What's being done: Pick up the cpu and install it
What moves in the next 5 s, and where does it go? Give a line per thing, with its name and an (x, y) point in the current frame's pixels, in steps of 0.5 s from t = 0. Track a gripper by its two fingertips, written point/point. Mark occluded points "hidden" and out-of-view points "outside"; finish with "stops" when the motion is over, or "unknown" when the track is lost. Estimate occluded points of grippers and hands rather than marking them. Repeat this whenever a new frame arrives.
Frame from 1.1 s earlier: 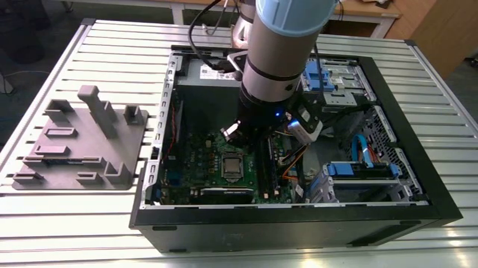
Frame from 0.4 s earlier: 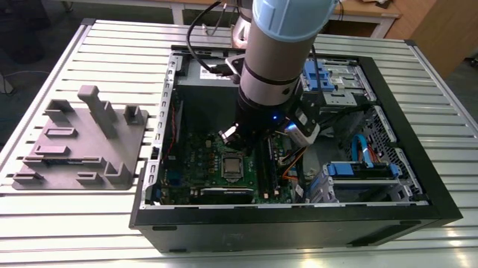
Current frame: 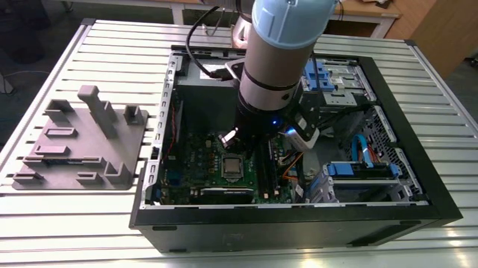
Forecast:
gripper: (248, 161)/(248, 161) (248, 166)/(248, 166) (248, 170)/(248, 170) (248, 174)/(248, 174) (248, 177)/(248, 177) (249, 179)/(249, 179) stops

